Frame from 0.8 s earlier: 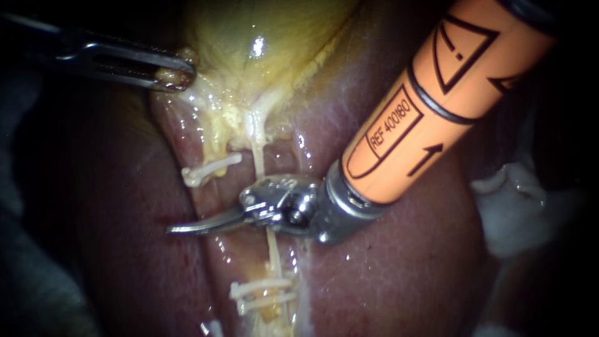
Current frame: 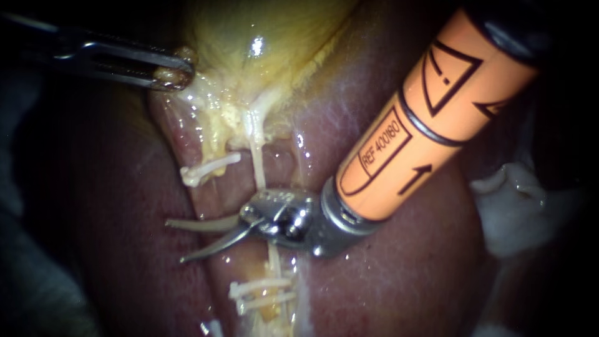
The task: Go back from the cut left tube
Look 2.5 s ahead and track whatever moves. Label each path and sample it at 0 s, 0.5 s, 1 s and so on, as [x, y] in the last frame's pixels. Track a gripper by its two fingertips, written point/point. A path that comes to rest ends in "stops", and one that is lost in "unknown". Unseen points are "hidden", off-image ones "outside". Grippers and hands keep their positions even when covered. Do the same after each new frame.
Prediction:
yellow-green gallbladder: [262, 54] [260, 53] [259, 52] [266, 55] [279, 62] [285, 66]
left gripper (grasping forceps): [194, 67]/[189, 81] [191, 67]/[186, 80] [189, 66]/[185, 80] [200, 74]/[195, 87] [228, 89]/[223, 102] [245, 95]/[241, 109]
right gripper (curved scissors): [167, 222]/[181, 261] [255, 207]/[266, 262] [329, 188]/[337, 253] [361, 172]/[367, 236] stops

